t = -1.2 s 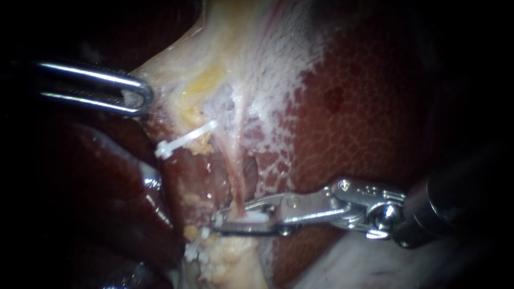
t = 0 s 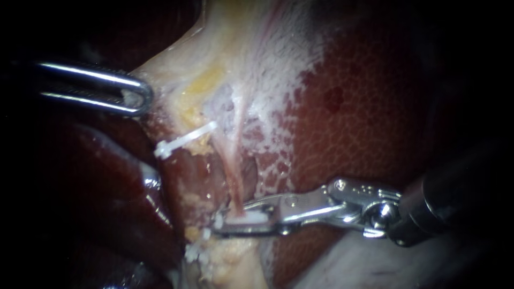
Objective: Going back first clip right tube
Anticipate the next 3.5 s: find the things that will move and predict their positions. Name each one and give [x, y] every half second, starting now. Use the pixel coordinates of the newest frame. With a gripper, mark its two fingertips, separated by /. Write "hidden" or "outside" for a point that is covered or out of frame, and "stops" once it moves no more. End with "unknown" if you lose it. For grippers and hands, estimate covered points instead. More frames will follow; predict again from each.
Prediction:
white surgical clip: [242, 218] [241, 218] [240, 217] [239, 216] [239, 215] [243, 214] [248, 214] [254, 214]
white surgical clip: [186, 140] [184, 139] [183, 138] [182, 137] [181, 135] [194, 139] [211, 146] [227, 152]
pale gallbladder tissue: [217, 71] [216, 70] [216, 69] [215, 69] [215, 68] [219, 69] [225, 71] [230, 73]
left gripper: [152, 96]/[149, 104] [151, 96]/[148, 104] [150, 95]/[148, 103] [149, 94]/[147, 102] [149, 91]/[146, 99] [163, 99]/[161, 107] [182, 111]/[179, 119] [200, 122]/[198, 130]
right gripper: [217, 217]/[214, 231] [239, 201]/[241, 232] [262, 186]/[268, 232] [283, 166]/[290, 222] [301, 139]/[305, 198] [307, 135]/[312, 194] [311, 136]/[316, 194] [315, 137]/[320, 195]

